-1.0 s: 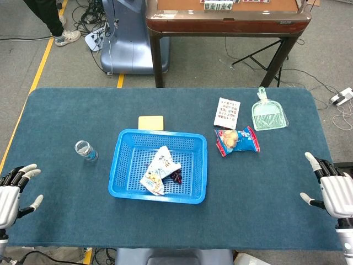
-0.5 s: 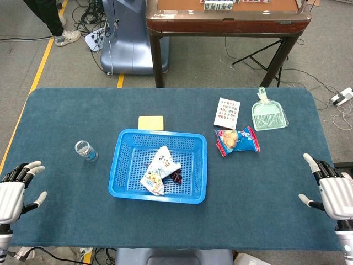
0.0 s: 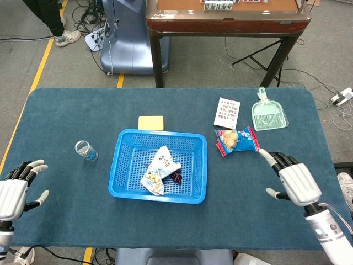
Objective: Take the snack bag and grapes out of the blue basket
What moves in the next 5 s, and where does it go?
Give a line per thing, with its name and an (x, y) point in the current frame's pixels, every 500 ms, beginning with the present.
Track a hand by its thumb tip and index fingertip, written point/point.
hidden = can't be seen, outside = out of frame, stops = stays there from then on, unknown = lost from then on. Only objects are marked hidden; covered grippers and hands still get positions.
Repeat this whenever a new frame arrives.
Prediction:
white snack bag: (159, 171) (159, 171) (158, 172) (155, 173) (168, 155) (207, 130) (221, 135) (218, 143) stops
left robot hand: (48, 191)/(47, 167) (45, 194)/(45, 169) (42, 196)/(42, 171) (39, 198)/(38, 173) (38, 198)/(37, 173) (40, 198)/(39, 173) (42, 198)/(42, 173) (44, 198)/(43, 173) (43, 198)/(42, 174) (38, 200)/(37, 175) (34, 201)/(32, 177)
right robot hand: (267, 189)/(260, 150) (207, 181)/(184, 148) (174, 180)/(148, 157) (160, 177)/(144, 163) (174, 160)/(164, 144) (212, 138)/(204, 117) (224, 139)/(208, 107) (199, 161)/(176, 127) (175, 179)/(151, 152) (169, 181)/(148, 160) (164, 179)/(151, 165)

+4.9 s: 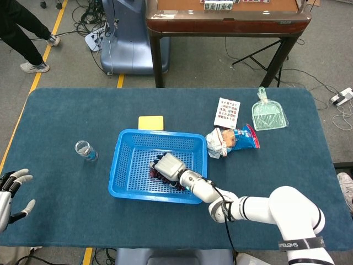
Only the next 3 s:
bunch of dark red grapes: (167, 176) hidden hidden (187, 140) (223, 118) (210, 121) (210, 121)
left robot hand: (34, 200)/(33, 177) (31, 201)/(30, 178) (30, 201)/(28, 178) (30, 199)/(28, 176) (35, 199)/(34, 176) (34, 198)/(33, 174) (41, 198)/(40, 174)
right robot hand: (165, 181)/(150, 165) (162, 174)/(154, 165) (162, 167)/(155, 158) (181, 142)/(174, 132) (215, 123)/(213, 109) (229, 115)/(220, 87) (283, 150)/(280, 120)

